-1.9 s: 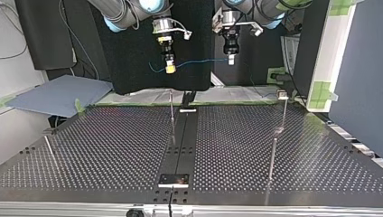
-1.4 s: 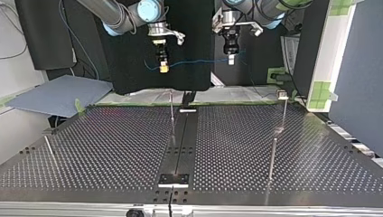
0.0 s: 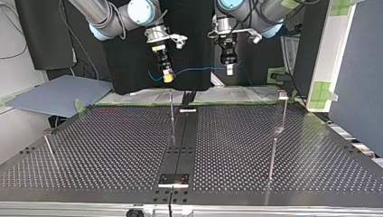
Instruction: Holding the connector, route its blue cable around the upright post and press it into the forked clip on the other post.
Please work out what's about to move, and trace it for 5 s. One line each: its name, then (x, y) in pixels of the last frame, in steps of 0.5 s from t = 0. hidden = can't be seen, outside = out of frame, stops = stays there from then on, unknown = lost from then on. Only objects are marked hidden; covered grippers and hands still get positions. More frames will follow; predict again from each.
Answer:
blue cable with connector: (207, 68) (208, 78) (211, 85) (218, 93) (226, 104) (234, 115) (243, 126) (251, 136) (254, 142) (254, 146) (253, 150)
robot's left gripper: (229, 73) (237, 78) (247, 89) (268, 98) (278, 114) (290, 134) (302, 146) (313, 159) (316, 169) (312, 169) (308, 175)
robot's right gripper: (170, 78) (168, 91) (170, 97) (172, 104) (174, 111) (174, 120) (175, 125) (175, 130) (182, 134) stops

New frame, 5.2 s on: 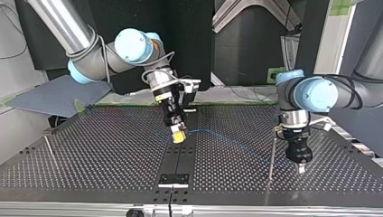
blue cable with connector: (253, 151) (250, 150) (248, 149) (246, 147) (245, 145) (244, 143) (243, 140) (241, 137) (237, 132) (234, 128) (231, 123)
robot's left gripper: (302, 171) (295, 164) (286, 158) (279, 155) (277, 153) stops
robot's right gripper: (181, 135) (180, 134) (184, 128) (186, 125) (188, 121) (187, 116) (187, 109) (184, 103) (182, 94) (177, 85) (171, 79)

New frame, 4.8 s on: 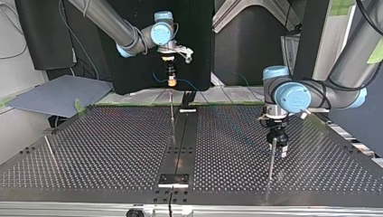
blue cable with connector: (232, 125) (229, 121) (227, 118) (226, 117) (225, 116) (224, 114) (222, 111) (224, 108) (226, 106) stops
robot's right gripper: (173, 81) (167, 75) (163, 72) (157, 70) (155, 69) (154, 65) (154, 57) (152, 58) (150, 66) (147, 71) (145, 77)

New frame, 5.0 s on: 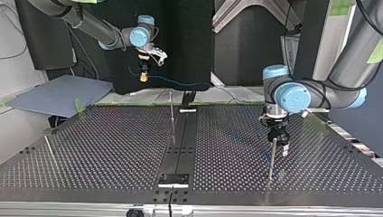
robot's left gripper: (279, 150) (279, 150) (279, 150) (278, 149) (282, 142) (287, 125) (296, 132) (316, 145) (311, 150) (283, 136) (277, 126)
robot's right gripper: (145, 77) (143, 82) (142, 81) (141, 84) (145, 84) stops

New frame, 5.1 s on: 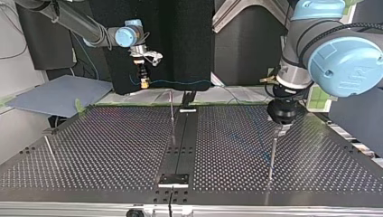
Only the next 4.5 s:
robot's left gripper: (277, 126) (285, 124) (294, 123) (293, 123) (278, 129) (266, 125) (258, 116) (248, 105) (254, 114) (253, 125)

